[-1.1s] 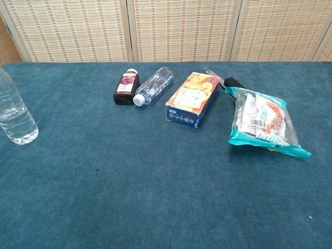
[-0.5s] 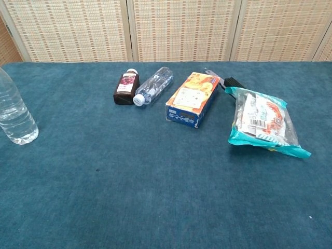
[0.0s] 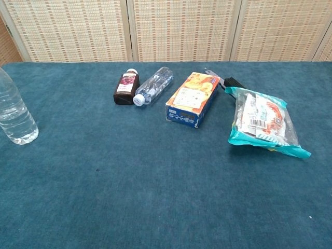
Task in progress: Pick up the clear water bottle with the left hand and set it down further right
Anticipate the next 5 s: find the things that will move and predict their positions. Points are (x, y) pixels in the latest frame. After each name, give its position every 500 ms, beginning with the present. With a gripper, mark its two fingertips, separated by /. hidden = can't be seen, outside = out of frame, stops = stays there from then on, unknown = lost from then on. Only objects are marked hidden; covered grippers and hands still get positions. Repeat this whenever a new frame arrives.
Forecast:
tall clear water bottle: (9, 105) (9, 105) (10, 104) (19, 100) (5, 89) hidden (8, 68) (2, 80) (6, 74) (2, 84) (1, 86)
left gripper: outside outside (12, 105)/(4, 85) (20, 95)/(10, 77) outside outside outside outside outside outside outside

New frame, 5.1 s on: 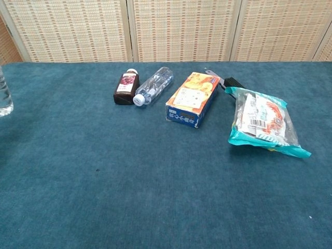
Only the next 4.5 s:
tall clear water bottle: (1, 86) (1, 72) (8, 76) (21, 83) (24, 91) (28, 97) (28, 100) stops
left gripper: outside outside outside (21, 70)/(11, 57) (26, 81)/(16, 69) (34, 92)/(20, 78) (36, 101)/(18, 81) (33, 110)/(17, 84) (31, 117)/(18, 87) outside

